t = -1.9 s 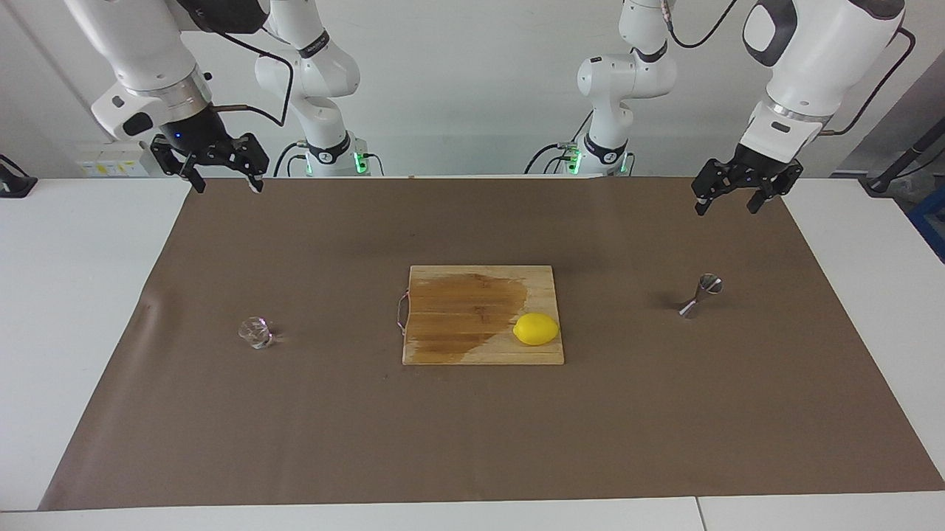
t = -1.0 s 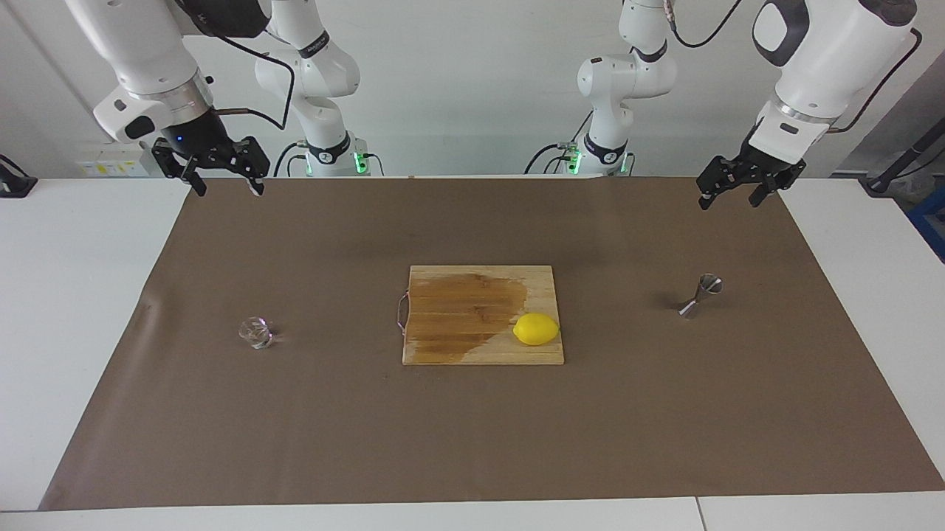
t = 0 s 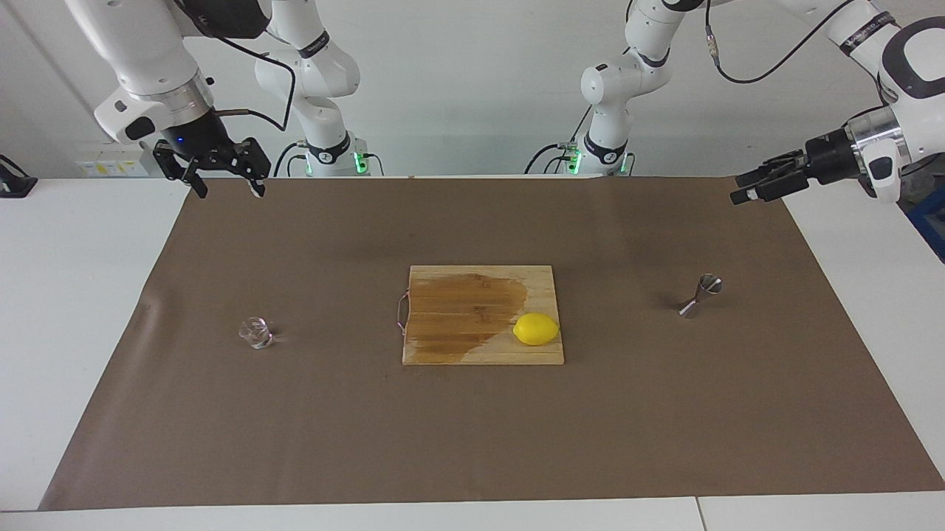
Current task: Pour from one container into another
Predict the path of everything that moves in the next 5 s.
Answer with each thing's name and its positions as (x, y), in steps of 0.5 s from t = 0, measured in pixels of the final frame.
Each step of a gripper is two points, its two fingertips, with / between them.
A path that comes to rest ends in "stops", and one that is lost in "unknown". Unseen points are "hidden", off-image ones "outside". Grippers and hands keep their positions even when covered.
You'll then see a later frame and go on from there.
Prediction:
robot's left gripper: (735, 198)/(739, 183) (740, 232)/(728, 200) (744, 274)/(730, 237) (723, 296)/(712, 258) (732, 310)/(720, 270) (721, 300)/(713, 261) (724, 299)/(716, 260) (716, 295)/(713, 258) (708, 296)/(708, 260) (719, 302)/(716, 266) (722, 308)/(718, 271)
robot's right gripper: (206, 194)/(260, 193) (204, 200)/(258, 199) (182, 203)/(237, 206) (181, 205)/(235, 209) (184, 205)/(238, 209) (180, 206)/(234, 210) (181, 206)/(236, 210) (182, 207)/(236, 211) (185, 209)/(239, 212) stops

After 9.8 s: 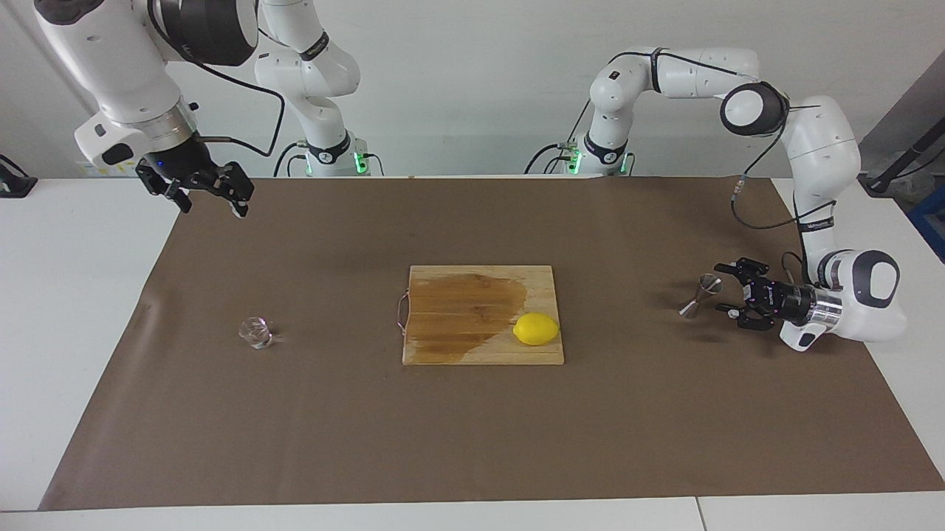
metal jigger: (700, 295) (700, 295) (700, 295) (700, 295) (700, 296) (700, 298) (696, 298) (673, 299) (613, 298) (545, 295) (500, 292)
robot's left gripper: (720, 306)/(718, 269) (716, 314)/(713, 277) (713, 314)/(711, 278) (713, 313)/(711, 278) (711, 308)/(710, 279) (707, 300)/(707, 281) (704, 299)/(704, 280) (680, 298)/(681, 279) (623, 300)/(625, 280) (549, 298)/(552, 276) (500, 293)/(503, 272)

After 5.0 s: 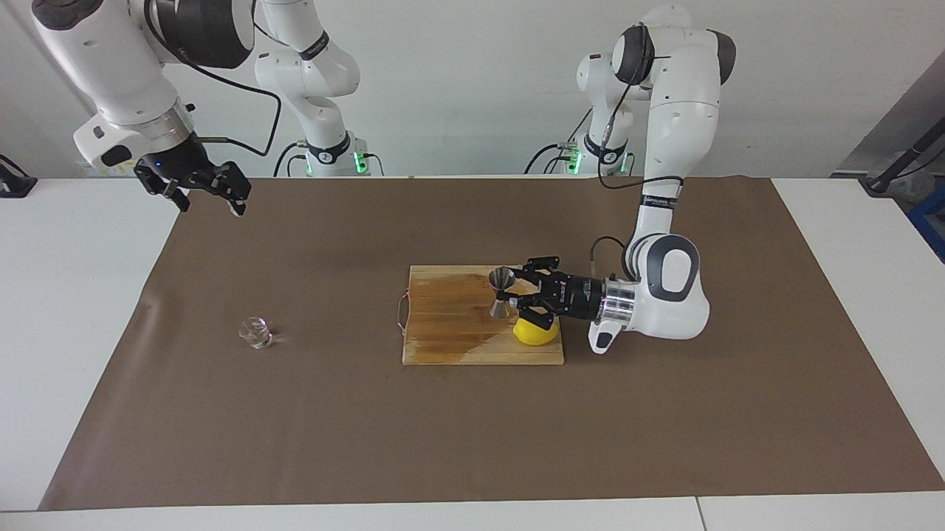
metal jigger: (501, 292) (482, 291) (483, 294) (484, 299) stops
robot's left gripper: (500, 293)/(504, 272) (480, 290)/(483, 271) (482, 293)/(485, 274) (482, 299)/(485, 281) (483, 304)/(485, 286) (485, 309)/(487, 285) (492, 318)/(494, 281) (530, 325)/(532, 289) (604, 323)/(610, 296) (661, 302)/(685, 299) (693, 281)/(740, 285)
robot's right gripper: (188, 208)/(241, 211) (172, 196)/(227, 199) (179, 190)/(232, 192) (182, 194)/(235, 195) (185, 192)/(238, 193) (185, 197)/(238, 198) (184, 204)/(238, 202) (184, 212)/(239, 203) (179, 247)/(226, 219) (196, 286)/(228, 250) (217, 323)/(240, 286)

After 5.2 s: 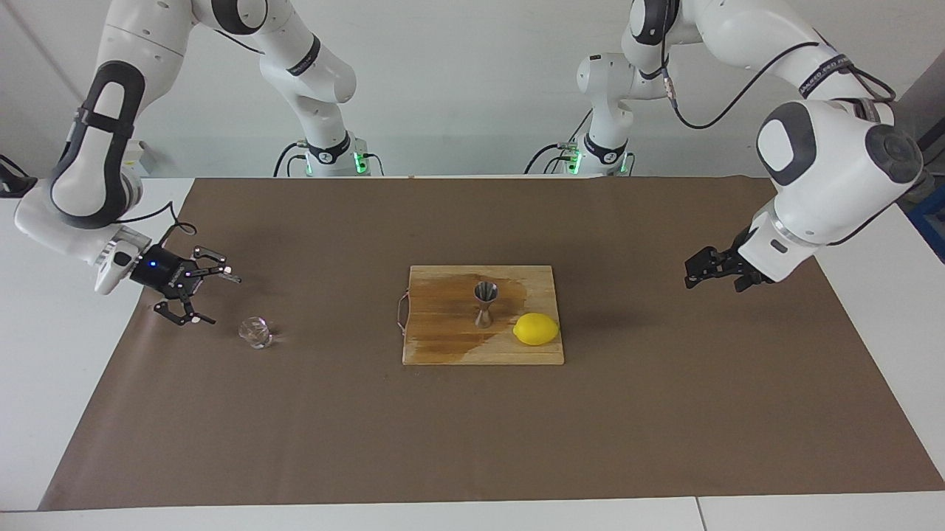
small clear glass: (255, 333) (255, 333) (255, 333) (255, 333) (255, 333) (255, 333) (255, 333) (255, 333) (268, 321) (330, 300) (374, 302)
robot's left gripper: (699, 273)/(751, 277) (717, 241)/(770, 245) (719, 203)/(770, 206) (713, 204)/(763, 205) (712, 213)/(762, 212) (717, 216)/(766, 214) (711, 214)/(761, 213) (706, 205)/(755, 204) stops
robot's right gripper: (220, 335)/(241, 296) (240, 346)/(256, 308) (245, 349)/(260, 311) (247, 351)/(262, 313) (250, 349)/(264, 317) (253, 348)/(265, 322) (255, 347)/(264, 325) (256, 347)/(264, 328) (273, 333)/(280, 313) (340, 315)/(343, 294) (401, 317)/(404, 296)

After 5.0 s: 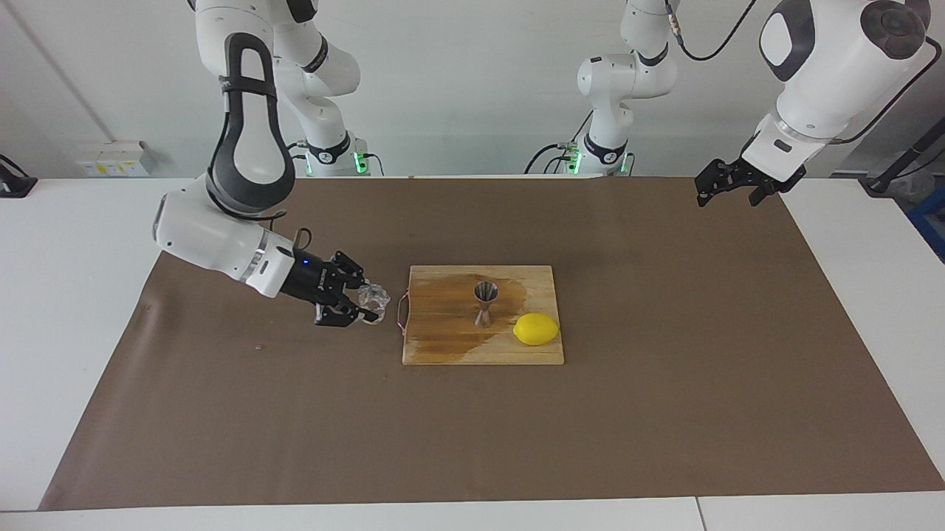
small clear glass: (374, 302) (434, 296) (458, 290) (467, 285) (472, 282) (472, 279) (473, 278) stops
robot's left gripper: (704, 202)/(752, 201) (704, 202)/(752, 201) (704, 202)/(752, 201) (707, 200)/(756, 199) (714, 207)/(763, 206) (722, 216)/(773, 214) (716, 218)/(765, 213) stops
robot's right gripper: (401, 317)/(403, 296) (445, 314)/(449, 293) (459, 308)/(462, 288) (465, 303)/(468, 283) (469, 300)/(472, 280) (472, 296)/(475, 276) stops

